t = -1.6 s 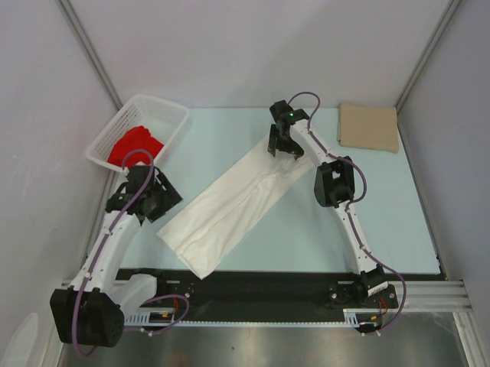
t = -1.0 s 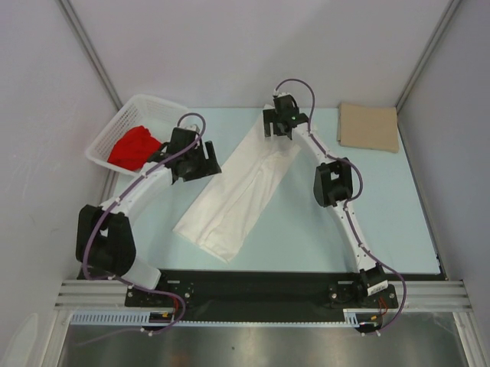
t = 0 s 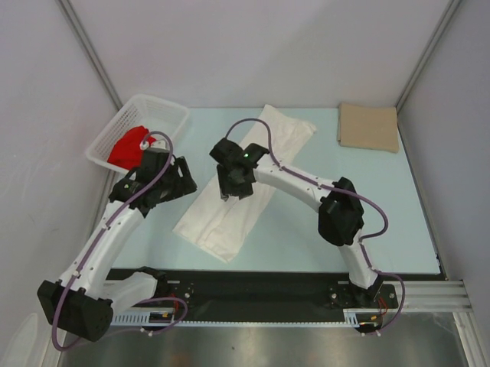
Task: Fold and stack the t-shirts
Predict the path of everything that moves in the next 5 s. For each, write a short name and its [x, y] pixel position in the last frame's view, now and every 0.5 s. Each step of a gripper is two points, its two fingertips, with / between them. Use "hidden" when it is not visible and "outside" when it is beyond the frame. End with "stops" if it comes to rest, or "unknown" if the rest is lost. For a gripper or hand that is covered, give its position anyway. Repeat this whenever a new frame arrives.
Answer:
white t-shirt with black print: [247, 183] [247, 183] [247, 183] [247, 184] [249, 186] [262, 189] [267, 192] [267, 193] [268, 190] [269, 182] [269, 182]
robot's left gripper: [175, 192]/[195, 185] [170, 199]/[190, 192] [169, 199]/[188, 192] [164, 198]/[181, 191] [166, 201]/[183, 194] [182, 207]/[197, 201] [197, 210]/[212, 205] [200, 209]/[216, 205] [203, 214]/[219, 210] [210, 224]/[227, 220] [219, 231]/[234, 228]
robot's right gripper: [227, 199]/[240, 197] [218, 217]/[218, 217] [206, 223]/[206, 223] [207, 228]/[207, 228] [219, 238]/[219, 238] [254, 245]/[254, 245] [264, 218]/[267, 217] [260, 153]/[282, 155] [263, 154]/[283, 152] [258, 144]/[279, 140] [268, 147]/[293, 146]

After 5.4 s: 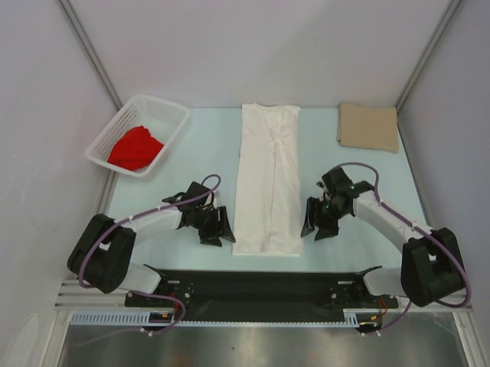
white t-shirt with black print: [269, 182] [269, 182] [269, 182] [268, 183] [267, 184] [269, 177] [269, 164] [269, 160] stops
robot's left gripper: [222, 244]/[235, 240] [228, 245]/[239, 241] [232, 247]/[241, 242] [236, 250]/[239, 248] [236, 259]/[236, 259] [240, 226]/[240, 226] [242, 171]/[242, 171] [243, 169]/[243, 169] [231, 166]/[240, 162] [258, 185]/[261, 184] [259, 178]/[263, 177]
robot's right gripper: [302, 235]/[315, 238] [297, 249]/[310, 255] [293, 245]/[304, 252] [292, 247]/[298, 251] [295, 261]/[295, 261] [304, 228]/[304, 228] [300, 174]/[300, 174] [298, 170]/[298, 170] [299, 164]/[312, 170] [277, 180]/[284, 181] [278, 172]/[289, 172]

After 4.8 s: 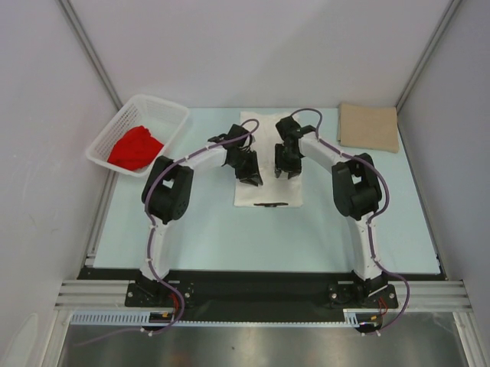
white t-shirt with black print: [269, 160] [269, 160] [269, 160] [269, 160] [269, 160] [269, 160] [266, 166] [266, 187] [266, 190] [266, 191] [264, 197]
robot's left gripper: [258, 184]/[262, 183] [258, 154]/[265, 152] [242, 160]/[251, 159] [229, 204]/[239, 203] [230, 206]/[240, 203] [237, 206]/[241, 204] [236, 215]/[236, 215] [231, 243]/[238, 240] [231, 243]/[241, 238] [237, 242]/[237, 242] [229, 256]/[229, 256]
robot's right gripper: [278, 177]/[288, 177] [275, 134]/[287, 135] [289, 166]/[305, 170] [303, 201]/[312, 207] [296, 203]/[306, 210] [294, 204]/[301, 209] [296, 218]/[296, 218] [297, 241]/[300, 243] [296, 237]/[304, 243] [297, 243]/[297, 243] [301, 255]/[301, 255]

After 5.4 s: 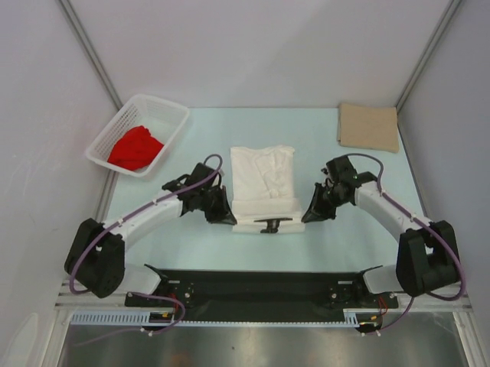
white t-shirt with black print: [265, 190] [264, 179] [265, 177] [265, 174] [264, 168] [263, 163] [263, 160] stops
robot's left gripper: [235, 222]/[235, 222] [233, 172]/[233, 172] [233, 157]/[233, 157] [236, 156]/[236, 156] [234, 150]/[234, 150] [231, 147]/[231, 147] [232, 145]/[232, 145] [221, 136]/[230, 130] [245, 139]/[247, 138] [248, 148]/[249, 147] [243, 140]/[244, 139]
robot's right gripper: [304, 220]/[304, 220] [299, 173]/[299, 173] [295, 156]/[295, 156] [296, 154]/[296, 154] [292, 145]/[292, 145] [287, 137]/[287, 137] [286, 137]/[286, 137] [285, 117]/[291, 125] [274, 134]/[274, 134] [268, 137]/[268, 137] [276, 131]/[276, 131]

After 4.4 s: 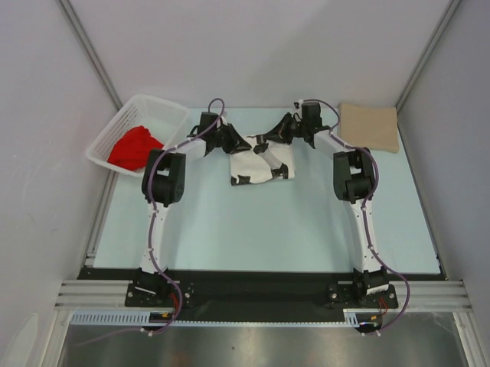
robot's left gripper: [250, 148]/[250, 147] [243, 141]/[243, 140] [240, 138]/[244, 134] [245, 149]/[247, 147] [242, 178]/[242, 178] [241, 176]/[242, 175] [243, 155]/[244, 154] [239, 157]/[240, 155] [235, 163]/[238, 161] [230, 181]/[233, 179] [227, 183]/[231, 181]
robot's right gripper: [265, 138]/[265, 138] [275, 131]/[275, 131] [284, 128]/[284, 128] [274, 125]/[274, 125] [271, 176]/[271, 176] [281, 167]/[281, 167] [266, 152]/[266, 152] [291, 125]/[292, 127] [288, 133]/[301, 143] [281, 135]/[293, 141] [272, 145]/[274, 146]

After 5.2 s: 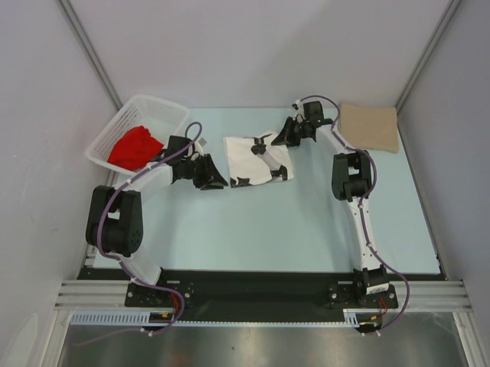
white t-shirt with black print: [259, 160] [280, 158] [319, 141] [348, 126] [352, 117] [356, 108] [364, 109] [366, 119] [367, 123] stops
robot's left gripper: [223, 186]/[227, 184] [220, 194]/[224, 192] [223, 193]/[226, 190] [223, 198]/[227, 195] [225, 199]/[228, 196] [225, 198]/[228, 196] [225, 199]/[229, 196] [225, 200]/[229, 197] [229, 201]/[233, 198] [233, 201]/[237, 199] [235, 197]/[239, 194]
robot's right gripper: [273, 146]/[273, 146] [296, 137]/[296, 137] [329, 118]/[329, 118] [352, 101]/[352, 101] [370, 86]/[370, 86] [370, 83]/[370, 83] [375, 83]/[375, 83] [378, 97]/[378, 97] [385, 100]/[385, 100] [387, 107]/[390, 107] [399, 102]/[418, 107]

